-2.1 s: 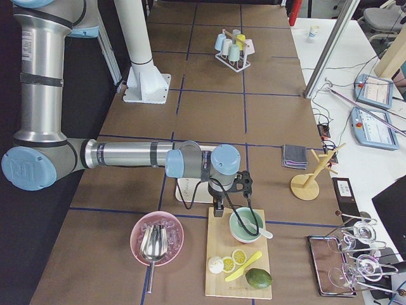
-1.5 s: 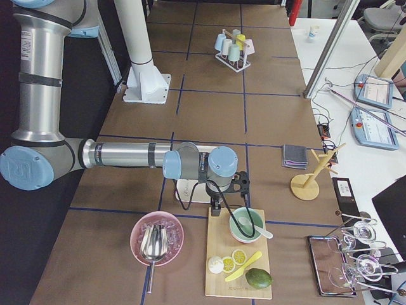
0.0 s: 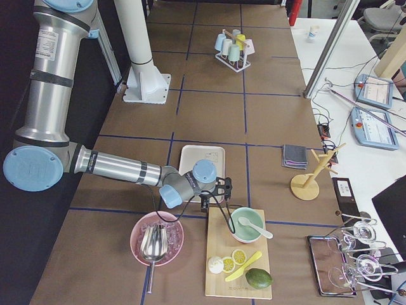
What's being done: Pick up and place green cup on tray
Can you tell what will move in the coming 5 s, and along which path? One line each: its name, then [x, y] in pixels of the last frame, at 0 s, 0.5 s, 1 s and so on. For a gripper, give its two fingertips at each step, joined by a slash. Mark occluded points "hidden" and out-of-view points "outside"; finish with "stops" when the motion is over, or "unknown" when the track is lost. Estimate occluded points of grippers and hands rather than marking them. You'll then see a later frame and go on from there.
cream rectangular tray: [201, 173] [201, 173] [201, 173] [204, 167] [207, 158] [210, 149] [212, 133] [213, 114] [214, 94] [212, 92] [211, 91]
robot's right gripper: [207, 190]/[205, 207] [204, 192]/[203, 207] [203, 194]/[202, 207] [201, 197]/[200, 206] [201, 199]/[201, 200] [208, 178]/[208, 179] [216, 144]/[216, 144] [216, 119]/[216, 120] [211, 110]/[211, 111] [209, 108]/[209, 109] [209, 107]/[209, 108]

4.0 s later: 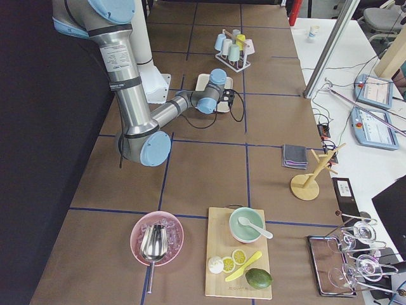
robot's left gripper: outside outside outside outside outside outside/[219, 1] [227, 14]/[218, 18] [229, 28]/[217, 35] [231, 38]/[218, 45] [235, 48]/[224, 50] [234, 56]/[224, 53]
robot's right gripper: [211, 110]/[211, 110] [209, 108]/[209, 108] [209, 107]/[209, 108] [212, 99]/[211, 108] [218, 100]/[215, 114] [222, 108]/[220, 122] [225, 119]/[223, 134] [224, 128]/[222, 143] [224, 136]/[222, 152] [223, 139]/[221, 155] [221, 141]/[219, 158]

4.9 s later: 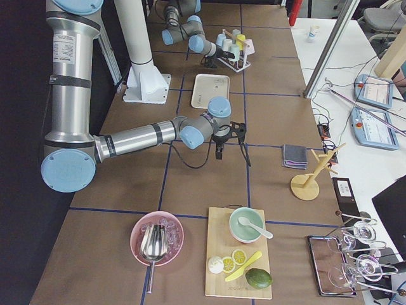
light green cup: [234, 53] [234, 53] [234, 53] [234, 53] [234, 53] [234, 52] [234, 52] [234, 51] [234, 51] [235, 50] [234, 43]
robot's left gripper: [235, 55]/[224, 53] [235, 57]/[225, 53] [237, 56]/[228, 52] [238, 56]/[229, 52] [239, 56]/[230, 51] [239, 55]/[230, 50] [238, 55]/[230, 50] [239, 54]/[230, 49] [239, 54]/[231, 50] [239, 53]/[233, 50] [239, 45]/[233, 43]

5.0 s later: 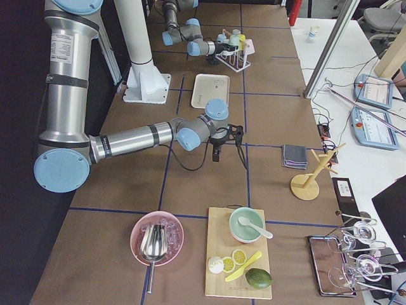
light green cup: [234, 43] [231, 45] [227, 48] [225, 57] [222, 64] [220, 69] [217, 74] [215, 78] [214, 81] stops
robot's left gripper: [239, 45]/[232, 43] [237, 35]/[231, 36] [233, 41]/[227, 48] [230, 53]/[224, 62] [228, 61]/[222, 67] [227, 65]/[221, 71] [222, 70]/[216, 75] [220, 75]/[214, 80] [219, 77]/[213, 82] [219, 80]/[213, 85] [219, 81]/[213, 86]

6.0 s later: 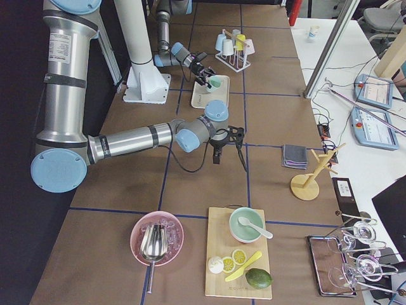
robot's left gripper: [219, 80]/[212, 86] [219, 80]/[212, 86] [219, 79]/[211, 86] [220, 72]/[211, 79] [232, 51]/[224, 60] [248, 38]/[240, 48] [258, 17]/[251, 24] outside/[247, 2] outside outside outside
robot's right gripper: [220, 145]/[218, 162] [220, 145]/[218, 162] [220, 145]/[218, 162] [220, 145]/[218, 162] [222, 146]/[220, 163] [223, 154]/[222, 172] [223, 160]/[223, 179] [223, 172]/[223, 192] [214, 184]/[214, 205] [210, 187]/[208, 208] [208, 188]/[207, 210]

